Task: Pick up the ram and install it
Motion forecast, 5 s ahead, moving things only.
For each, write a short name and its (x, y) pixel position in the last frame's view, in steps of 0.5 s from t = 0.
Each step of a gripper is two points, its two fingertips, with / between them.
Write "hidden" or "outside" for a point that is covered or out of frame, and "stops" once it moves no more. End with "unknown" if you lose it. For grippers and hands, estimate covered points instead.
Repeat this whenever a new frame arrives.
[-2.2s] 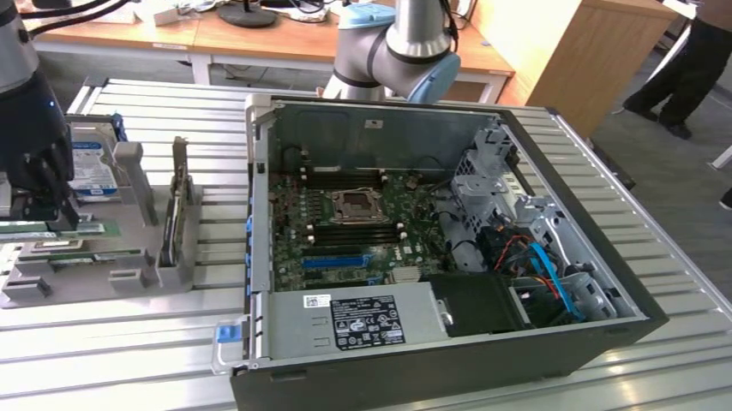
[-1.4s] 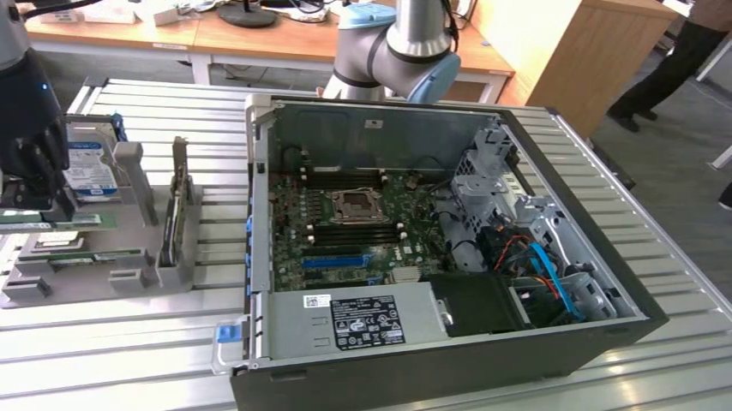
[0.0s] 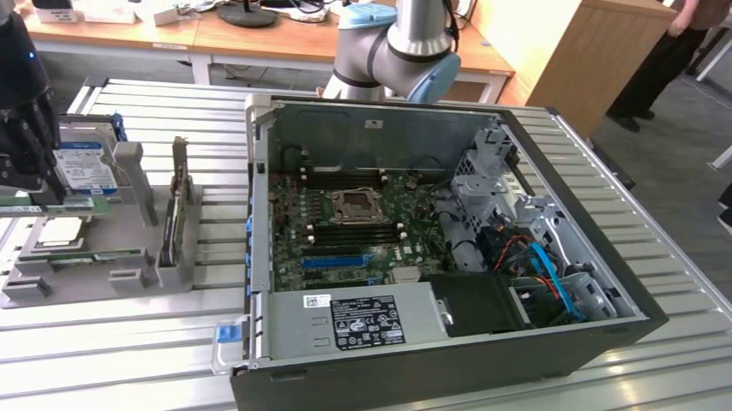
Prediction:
green RAM stick: (35, 205) (31, 198) (27, 191) (22, 183) (17, 176) (13, 168) (10, 161) (6, 156) (3, 153) stops
black two-finger gripper: (47, 203)/(50, 198) (43, 197)/(46, 191) (38, 190)/(42, 184) (34, 182)/(38, 176) (30, 174)/(33, 168) (26, 166)/(29, 160) (22, 159)/(26, 154) (18, 154)/(22, 148) (17, 150)/(20, 145) stops

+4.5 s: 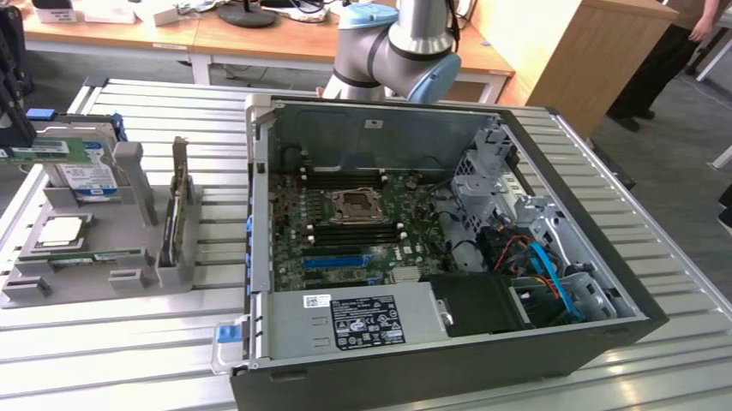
green RAM stick: (2, 151) (2, 151) (4, 151) (8, 151) (21, 151) (34, 152) (49, 152) (64, 153) (78, 153) (93, 154) (110, 155)
black two-finger gripper: (15, 148)/(18, 143) (15, 148)/(18, 143) (18, 148)/(21, 143) (23, 148)/(26, 143) (37, 149)/(41, 143) (51, 150)/(55, 144) (68, 150)/(71, 144) (84, 151)/(87, 145) (100, 151)/(103, 145) (116, 152)/(119, 146) (134, 153)/(137, 147)

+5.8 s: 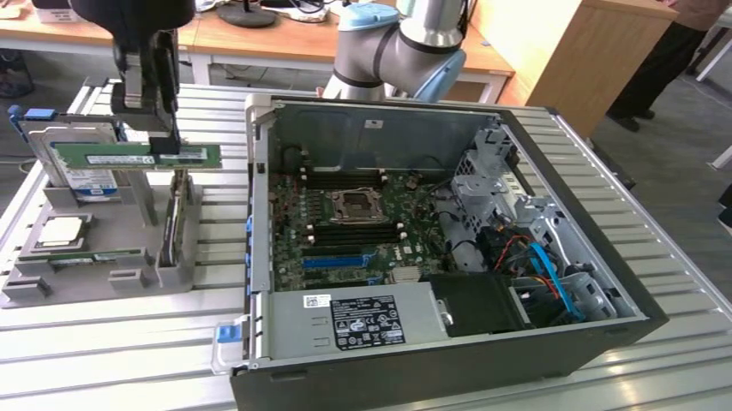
green RAM stick: (138, 156) (170, 157) (195, 159) (215, 160) (234, 160) (256, 161) (277, 162) (296, 163) (315, 163) (330, 164) (344, 164)
black two-finger gripper: (165, 154)/(167, 148) (195, 156)/(196, 150) (219, 157)/(220, 151) (238, 157)/(239, 152) (258, 158)/(259, 152) (279, 159)/(280, 153) (300, 160)/(301, 154) (320, 160)/(320, 155) (340, 161)/(339, 155) (356, 161)/(354, 156) (369, 162)/(368, 156)

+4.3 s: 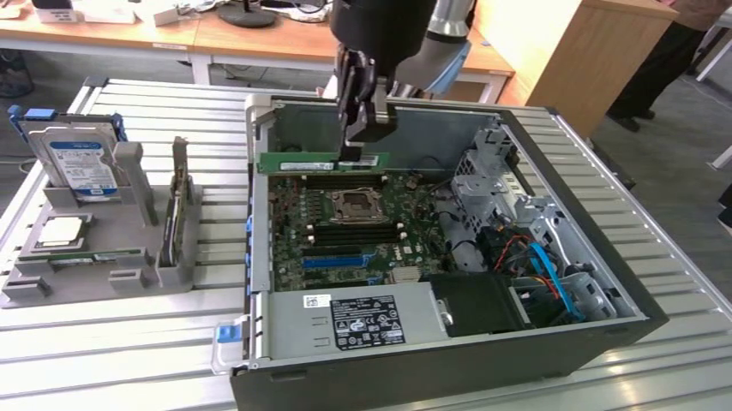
green RAM stick: (325, 163) (339, 164) (351, 165) (361, 166) (371, 166) (381, 166) (384, 163) (383, 157) (382, 151) (381, 144) (379, 140)
black two-finger gripper: (350, 161)/(349, 155) (364, 162)/(363, 156) (376, 163)/(375, 157) (387, 163)/(385, 158) (397, 163)/(395, 158) (407, 164)/(405, 158) (409, 161)/(407, 155) (407, 154)/(405, 149) (405, 148)/(404, 143) (403, 142)/(402, 137) (401, 138)/(400, 134)

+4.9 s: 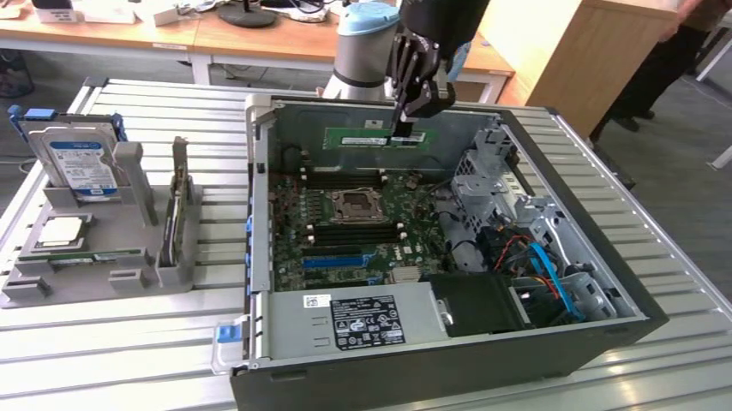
green RAM stick: (380, 139) (377, 145) (375, 150) (374, 155) (373, 160) (372, 163) stops
black two-finger gripper: (401, 137)/(400, 132) (400, 143)/(398, 138) (398, 148)/(397, 144) (396, 153)/(395, 148) (395, 157)/(394, 153) stops

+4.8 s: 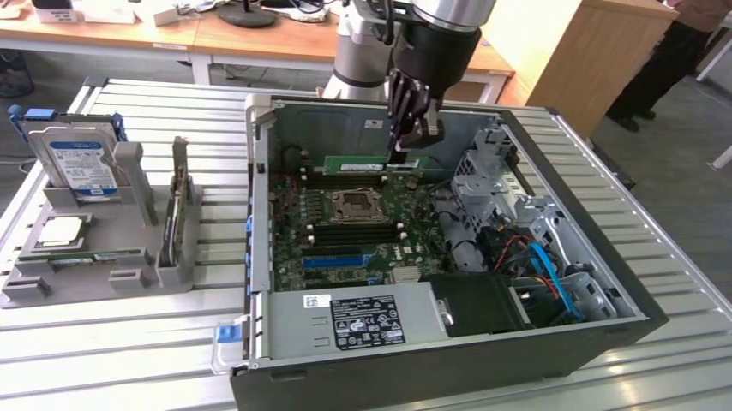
black two-finger gripper: (397, 163)/(396, 159) (396, 162)/(395, 157) (395, 161)/(394, 156) (395, 160)/(393, 155) (395, 160)/(393, 155) (395, 161)/(393, 156) (395, 162)/(393, 158) (394, 166)/(393, 161) (393, 169)/(392, 165) (391, 174)/(390, 169) (390, 177)/(389, 173)

